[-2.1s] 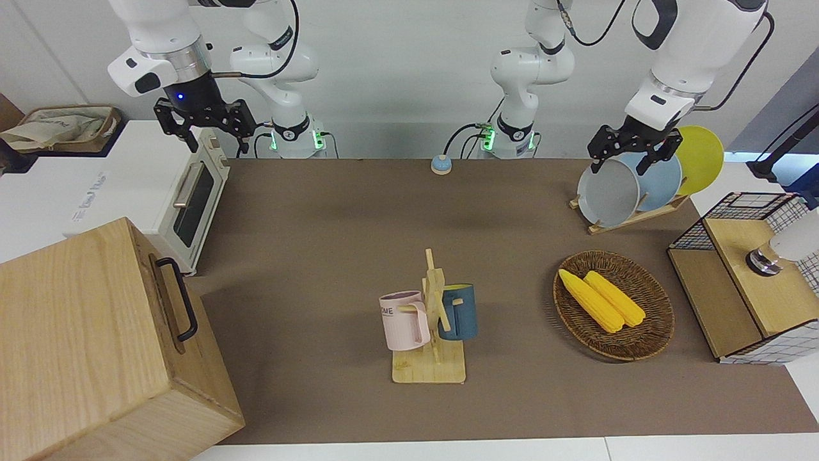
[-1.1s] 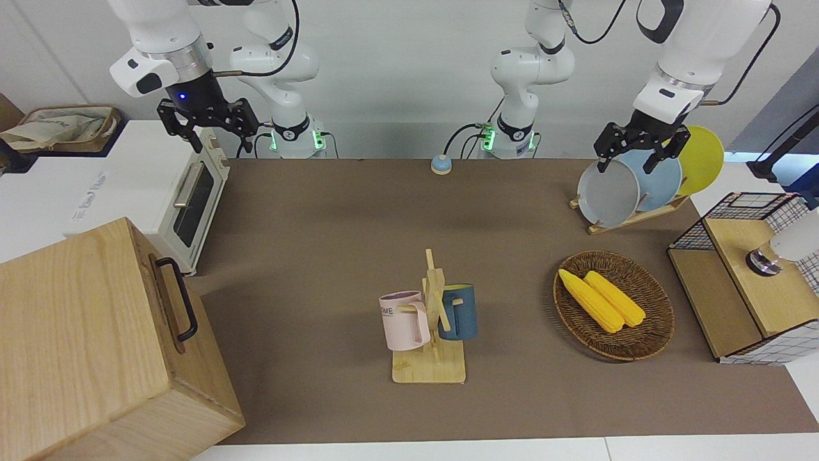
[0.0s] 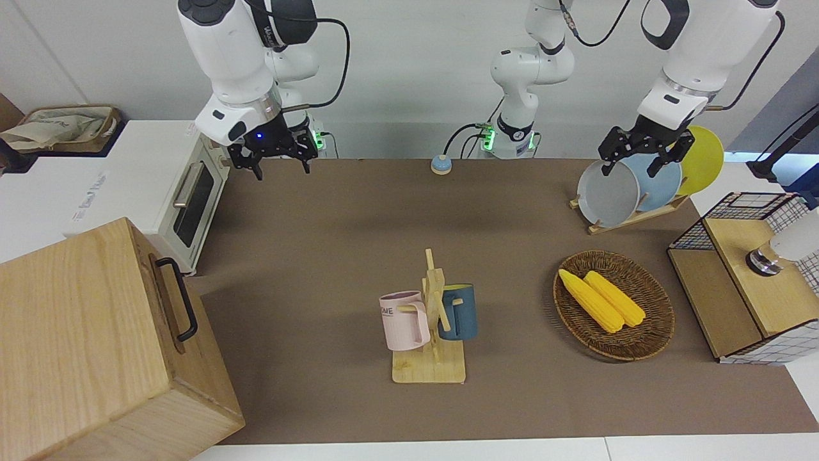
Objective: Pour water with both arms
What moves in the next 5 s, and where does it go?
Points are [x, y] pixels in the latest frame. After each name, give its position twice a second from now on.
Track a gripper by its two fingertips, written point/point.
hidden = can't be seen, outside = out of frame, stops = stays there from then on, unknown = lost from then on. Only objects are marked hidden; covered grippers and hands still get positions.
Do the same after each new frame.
pink mug: [404, 320] [404, 320] [404, 320] [404, 320] [404, 320] [404, 321] [403, 326] [402, 327] [396, 327] [382, 327] [363, 326]
left gripper: [260, 179]/[308, 173] [295, 212]/[343, 202] [325, 242]/[371, 229] [346, 270]/[391, 255] [354, 304]/[396, 285] [365, 324]/[390, 305] [374, 322]/[381, 314] [374, 321]/[380, 315] [368, 321]/[374, 315] [354, 321]/[359, 315] [336, 320]/[341, 314]
right gripper: [605, 174]/[651, 175] [659, 164]/[705, 167] [701, 154]/[747, 158] [730, 150]/[776, 154] [748, 157]/[793, 161] [771, 173]/[808, 177] [782, 202]/[814, 202] [777, 229]/[809, 219] [772, 240]/[804, 230] [771, 243]/[799, 237] [772, 246]/[794, 244]

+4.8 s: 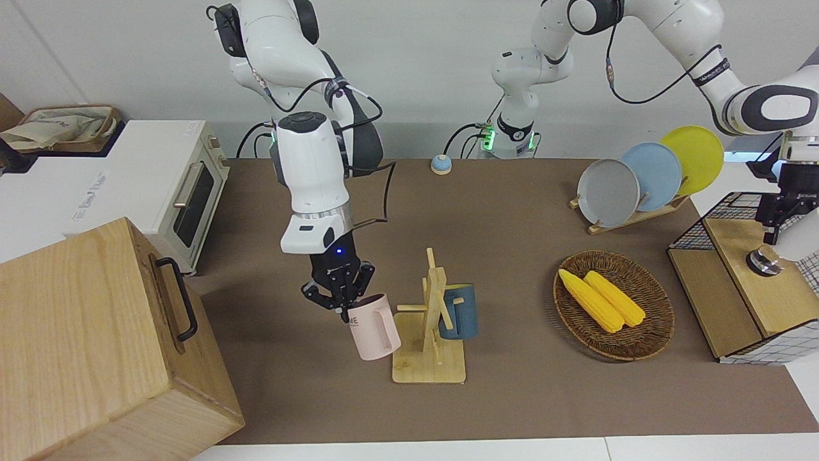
pink mug: [374, 328] [348, 322] [343, 291] [388, 261] [437, 238] [469, 236] [484, 239] stops
white bottle with silver cap: [792, 242] [793, 243] [802, 241] [809, 225] [801, 203] [767, 197] [719, 190] [659, 187] [599, 184] [553, 188] [515, 189]
left gripper: [346, 321]/[351, 315] [321, 318]/[326, 312] [318, 287]/[326, 279] [366, 254]/[375, 248] [420, 231]/[429, 226] [454, 226]/[463, 222] [469, 228]/[477, 224] [466, 230]/[476, 225] [463, 232]/[475, 225] [406, 219]/[415, 210] [345, 214]/[353, 203]
right gripper: [770, 245]/[796, 242] [774, 249]/[792, 247] [785, 248]/[801, 247] [802, 228]/[815, 232] [791, 204]/[805, 210] [739, 205]/[757, 210] [685, 199]/[703, 204] [628, 194]/[648, 198] [572, 188]/[592, 192] [530, 189]/[555, 192] [498, 191]/[522, 192]

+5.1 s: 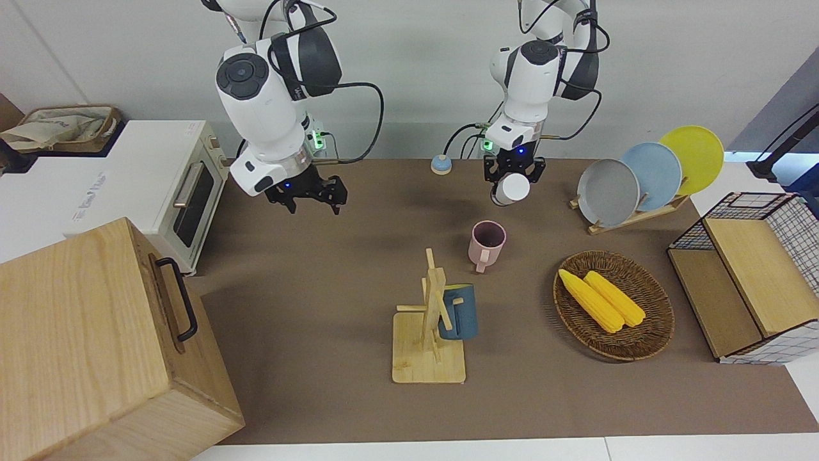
white bottle with silver cap: [511, 190] [499, 197] [497, 200] [497, 203] [497, 205] [498, 203] [499, 202] [500, 201] [505, 200] [510, 199] [516, 199]
left gripper: [337, 214]/[344, 202] [274, 209]/[282, 195] [234, 194]/[258, 184] [196, 179]/[238, 172] [169, 167]/[224, 164] [172, 166]/[227, 162] stops

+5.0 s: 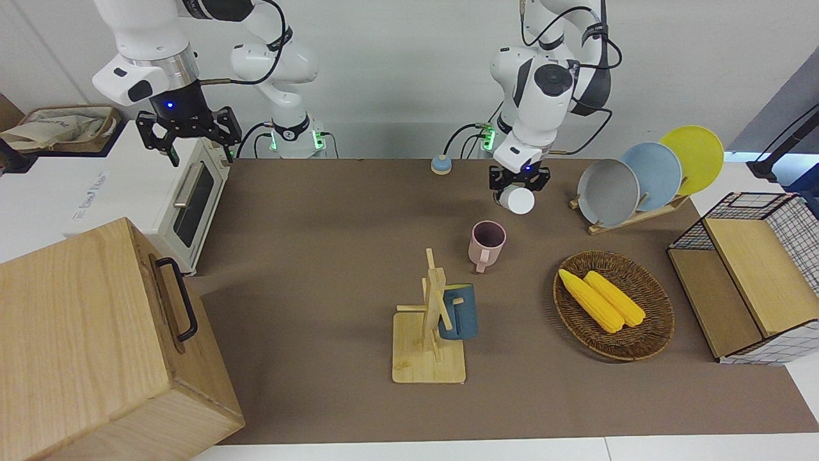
white bottle with silver cap: [516, 199] [578, 208] [656, 204] [738, 197] [791, 206] [809, 227] [808, 246] [804, 255] stops
right gripper: [498, 197]/[523, 197] [553, 213]/[576, 213] [627, 213]/[647, 214] [708, 209]/[725, 212] [770, 214]/[786, 217] [803, 226]/[817, 231] [801, 244]/[816, 247] [792, 257]/[808, 257] [786, 261]/[804, 260] [778, 261]/[810, 256] [778, 258]/[814, 249]

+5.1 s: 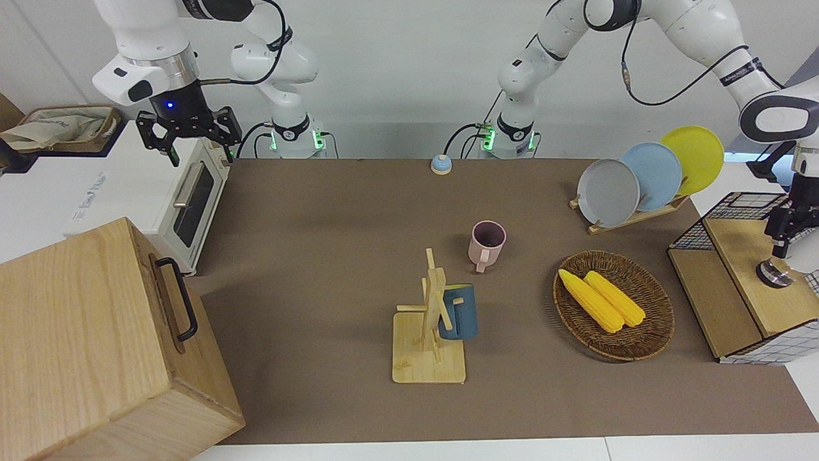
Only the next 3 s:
right gripper: [778, 257]/[814, 248] [774, 241]/[814, 232] [760, 213]/[800, 208] [744, 187]/[784, 188] [711, 177]/[751, 179] [655, 177]/[698, 179] [622, 175]/[665, 178]

